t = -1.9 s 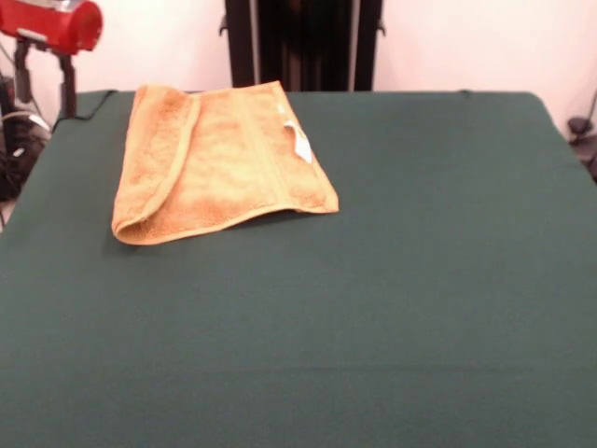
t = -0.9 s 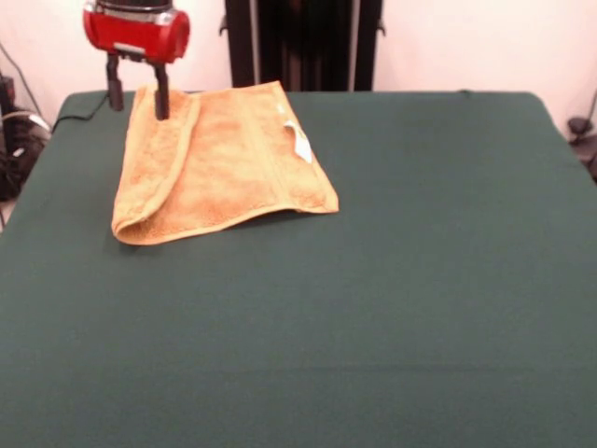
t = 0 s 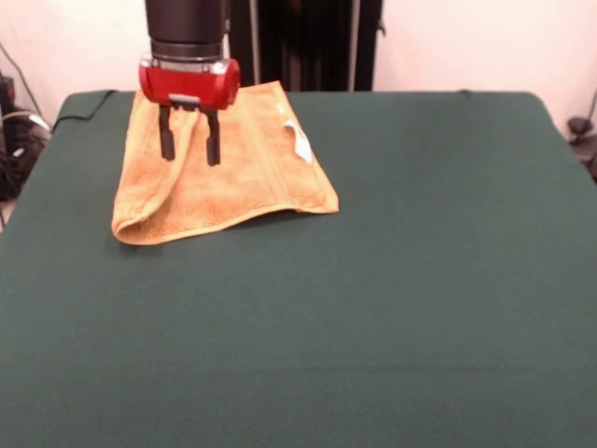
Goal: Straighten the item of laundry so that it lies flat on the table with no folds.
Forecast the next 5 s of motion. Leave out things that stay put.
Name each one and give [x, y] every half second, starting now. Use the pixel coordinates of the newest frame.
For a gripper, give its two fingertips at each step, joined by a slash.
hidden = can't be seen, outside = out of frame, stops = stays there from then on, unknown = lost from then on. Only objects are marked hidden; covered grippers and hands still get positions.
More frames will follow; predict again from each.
gripper: [210, 163]/[178, 159] [230, 175]/[200, 172] [225, 185]/[195, 183] [198, 181]/[168, 178] [152, 154]/[120, 148] [136, 146]/[104, 139] [131, 145]/[99, 138] [142, 147]/[109, 141] [164, 147]/[132, 141] [186, 152]/[156, 148] [219, 170]/[189, 167]

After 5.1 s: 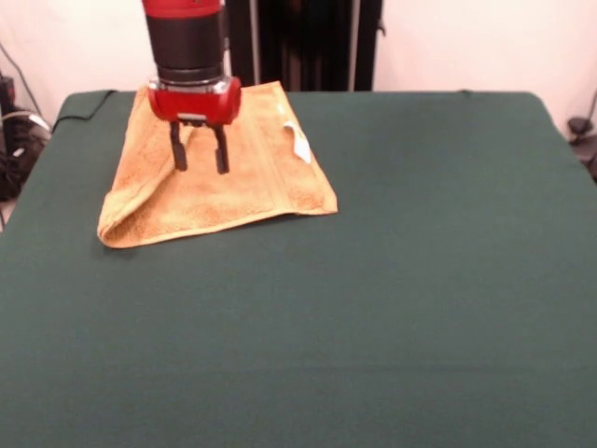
gripper: [223, 172]/[193, 170] [247, 183]/[218, 182] [247, 186]/[218, 185] [245, 185]/[216, 185] [236, 187]/[207, 187] [228, 189]/[198, 190] [212, 194]/[183, 194] [213, 198]/[184, 198] [215, 201]/[186, 201] [211, 200]/[181, 199] [179, 186]/[147, 185]

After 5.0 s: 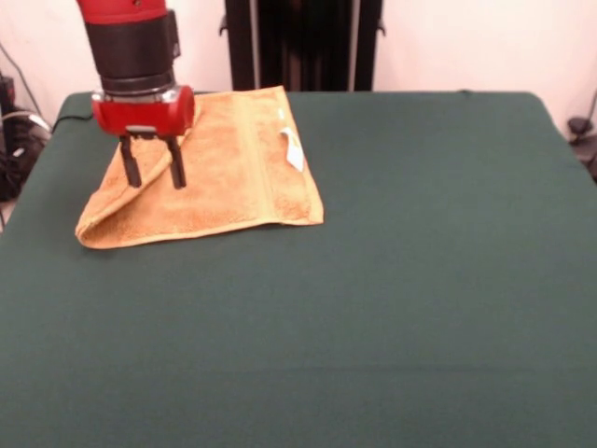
gripper: [178, 186]/[146, 184] [149, 184]/[116, 181] [142, 189]/[109, 186] [147, 200]/[114, 197] [155, 211]/[123, 209] [154, 215]/[121, 213] [149, 215]/[116, 213] [141, 213]/[107, 211] [131, 213]/[110, 212] [115, 213]/[115, 213] [117, 215]/[116, 215]

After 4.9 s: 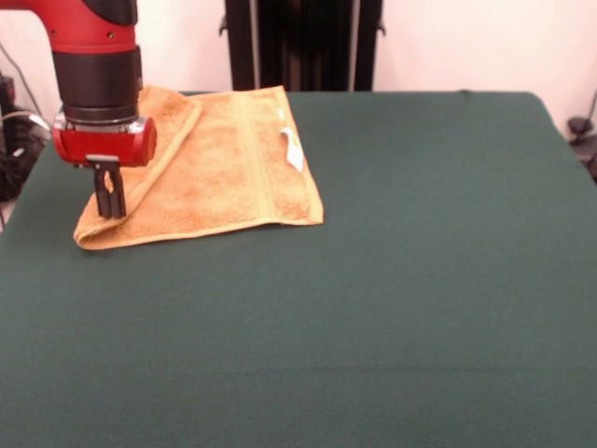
gripper: [116, 215]/[116, 215] [134, 217]/[100, 215] [133, 217]/[98, 215] [134, 226]/[100, 224] [130, 231]/[102, 230] [115, 233]/[115, 233] [115, 233]/[115, 233] [109, 226]/[109, 226] [96, 217]/[96, 217] [99, 225]/[99, 225] [103, 229]/[103, 229]

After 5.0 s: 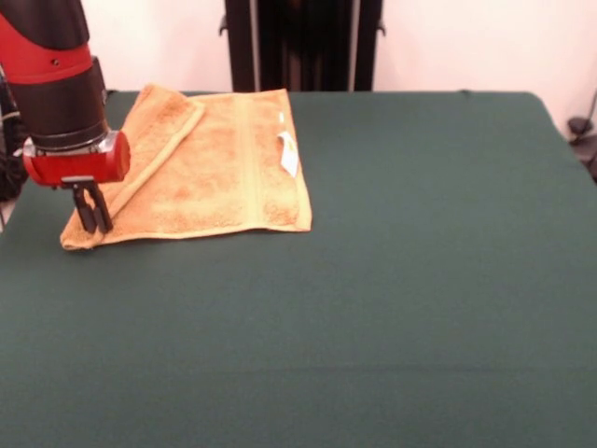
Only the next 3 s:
gripper: [103, 229]/[103, 229] [104, 228]/[104, 228] [107, 215]/[107, 215] [104, 202]/[104, 202] [110, 201]/[110, 201] [128, 213]/[128, 213] [135, 220]/[128, 222]

